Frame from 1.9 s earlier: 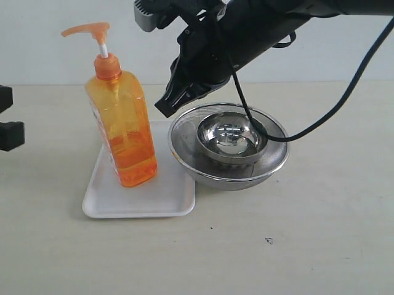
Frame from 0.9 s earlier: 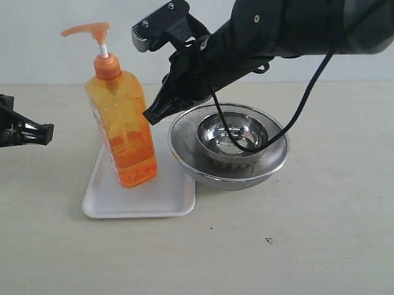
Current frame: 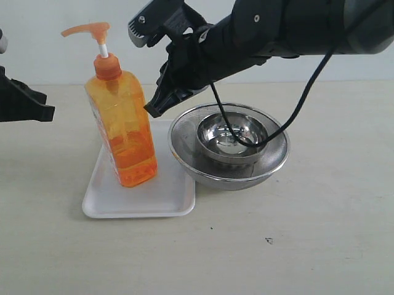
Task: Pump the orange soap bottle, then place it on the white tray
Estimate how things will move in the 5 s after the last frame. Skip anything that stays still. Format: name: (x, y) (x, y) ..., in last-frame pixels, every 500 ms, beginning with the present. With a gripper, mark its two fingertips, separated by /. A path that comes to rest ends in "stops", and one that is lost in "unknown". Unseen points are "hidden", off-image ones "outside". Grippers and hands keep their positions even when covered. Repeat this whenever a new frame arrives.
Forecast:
robot's left gripper: (40, 98)/(42, 99) (74, 92)/(76, 93) (84, 104)/(86, 105) (85, 102)/(87, 103) (85, 102)/(87, 103) (86, 95)/(88, 96) (89, 92)/(91, 93) (93, 87)/(95, 88) (104, 87)/(106, 88) (17, 27)/(20, 28) outside
robot's right gripper: (161, 83)/(161, 83) (161, 79)/(161, 79) (162, 95)/(163, 95) (157, 100)/(157, 100) (153, 106)/(153, 106) (153, 109)/(153, 109) (153, 109)/(153, 109) (153, 109)/(153, 109) (153, 109)/(153, 109) (218, 56)/(218, 56) outside

